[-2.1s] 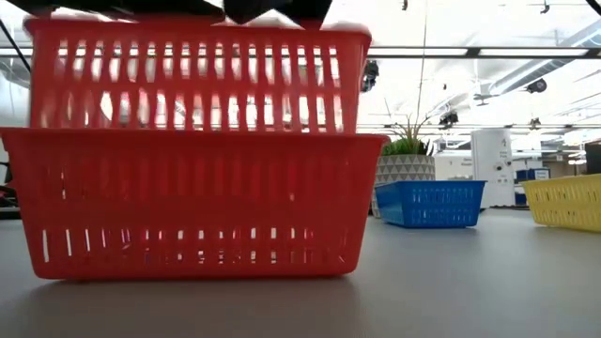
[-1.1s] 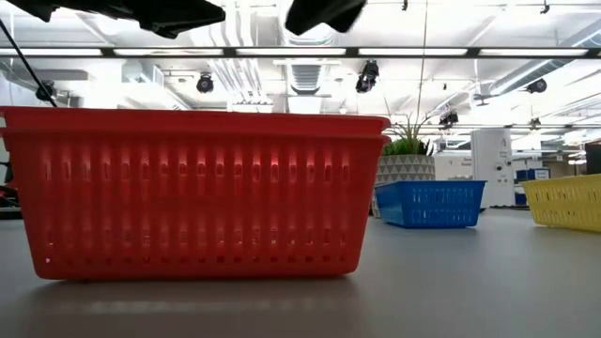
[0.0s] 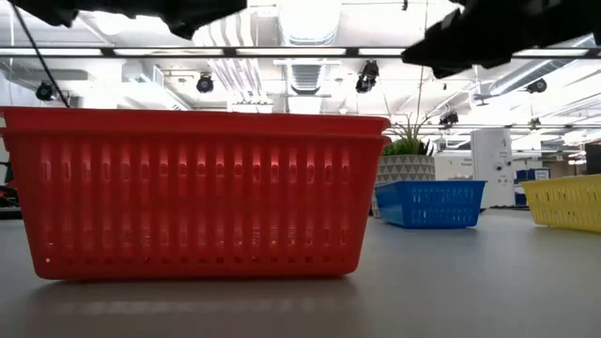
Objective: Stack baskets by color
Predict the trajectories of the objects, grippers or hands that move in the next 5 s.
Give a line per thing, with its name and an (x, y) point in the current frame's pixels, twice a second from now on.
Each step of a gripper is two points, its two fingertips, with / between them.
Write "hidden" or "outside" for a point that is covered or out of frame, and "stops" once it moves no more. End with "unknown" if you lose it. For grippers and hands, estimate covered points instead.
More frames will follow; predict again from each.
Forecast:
blue plastic basket: (430, 204) (430, 204) (430, 204) (430, 204) (430, 204) (430, 204) (430, 204) (426, 202) (417, 198) (393, 203) (392, 204)
robot's left gripper: (247, 3)/outside (299, 4)/(300, 0) (320, 38)/(321, 34) (386, 74)/(389, 71) (439, 112)/(445, 110) (445, 152)/(451, 151) (443, 167)/(461, 167) (437, 180)/(454, 183) (423, 197)/(431, 200) (347, 185)/(347, 188) (394, 108)/(397, 108)
robot's right gripper: (397, 56)/(397, 56) (411, 60)/(411, 60) (440, 37)/(440, 37) (443, 40)/(443, 40) (469, 29)/(469, 29) (473, 31)/(473, 31) (471, 34)/(471, 34) (471, 34)/(471, 34) (470, 35)/(470, 35) (470, 35)/(470, 35) (470, 41)/(470, 41)

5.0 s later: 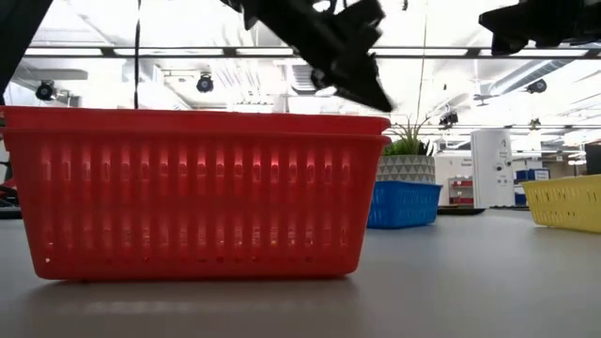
blue plastic basket: (392, 204) (392, 204) (393, 204) (395, 204) (395, 204) (395, 204) (395, 204) (388, 194) (338, 145) (253, 111) hidden
robot's left gripper: (387, 110)/(390, 110) (418, 164)/(418, 164) (381, 191)/(381, 191) (384, 157)/(384, 157) (402, 146)/(408, 146) (411, 175)/(420, 176) (408, 191)/(417, 193) (409, 185)/(409, 185) (356, 129)/(356, 129) (246, 104)/(246, 104) (182, 134)/(182, 134)
robot's right gripper: (470, 40)/(470, 40) (480, 39)/(480, 39) stops

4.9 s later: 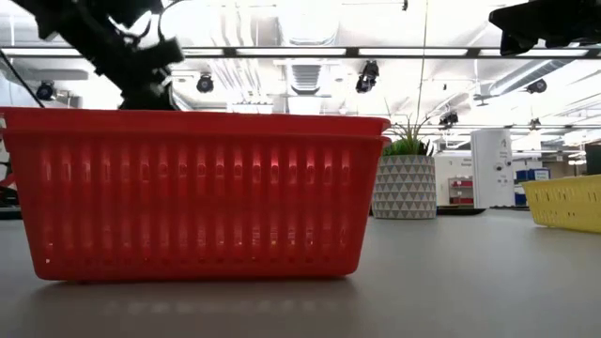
robot's left gripper: (189, 127)/(189, 127) (172, 151)/(172, 151) (174, 164)/(174, 164) (179, 162)/(177, 164) (190, 142)/(189, 144) (178, 170)/(177, 172) (195, 151)/(195, 152) (239, 118)/(239, 118) (273, 68)/(273, 68) (278, 49)/(278, 49) (280, 35)/(280, 35)
robot's right gripper: (481, 36)/(481, 36) (481, 36)/(481, 36) (481, 36)/(481, 36) (481, 36)/(481, 36) (481, 36)/(481, 36) (481, 36)/(481, 36) (481, 36)/(481, 36) (479, 30)/(479, 30) (447, 33)/(447, 33) (436, 77)/(436, 77) (486, 132)/(486, 132)

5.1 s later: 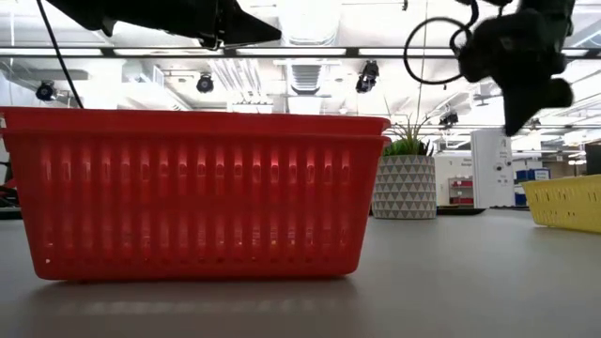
yellow plastic basket: (580, 202) (580, 202) (557, 193) (517, 179) (429, 159) (308, 134) hidden hidden hidden hidden hidden
robot's left gripper: (280, 35)/(280, 35) (278, 43)/(278, 43) (276, 51)/(276, 51) (274, 53)/(274, 53) (263, 55)/(263, 55) (232, 32)/(232, 32) (213, 32)/(213, 32) (205, 31)/(205, 31) stops
robot's right gripper: (505, 137)/(505, 137) (540, 161)/(554, 161) (542, 197)/(548, 196) (502, 175)/(502, 175) (418, 142)/(418, 142) (309, 123)/(309, 123) (278, 146)/(278, 146) (270, 156)/(270, 155) (269, 165)/(269, 164) (268, 165)/(270, 158) (274, 133)/(278, 130)

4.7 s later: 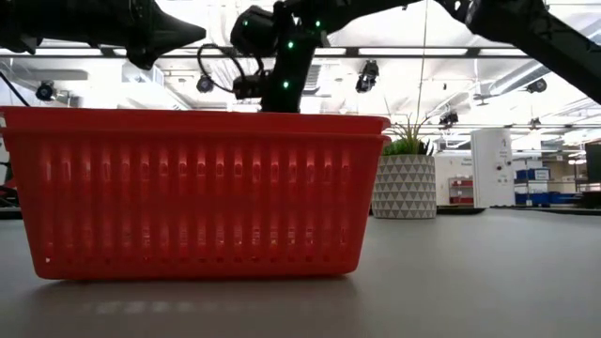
robot's left gripper: (206, 33)/(206, 33) (207, 35)/(207, 35) (215, 43)/(215, 43) (221, 47)/(221, 47) (239, 54)/(239, 54) (255, 94)/(255, 94) (256, 123)/(256, 123) (185, 105)/(185, 105) outside outside outside
robot's right gripper: (268, 154)/(271, 147) (282, 126)/(285, 125) (294, 102)/(297, 104) (334, 84)/(334, 87) (362, 52)/(358, 56) (388, 36)/(383, 38) (412, 36)/(406, 39) (423, 47)/(414, 50) (424, 51)/(416, 54) (426, 56)/(417, 58) (426, 57)/(417, 60)

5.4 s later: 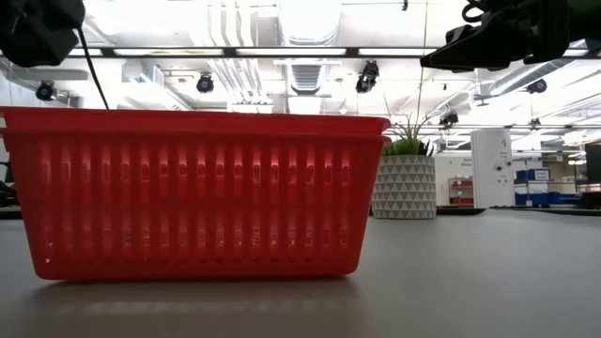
red plastic basket: hidden hidden hidden hidden hidden hidden (58, 48) (124, 45) (190, 41) (220, 52) (200, 77)

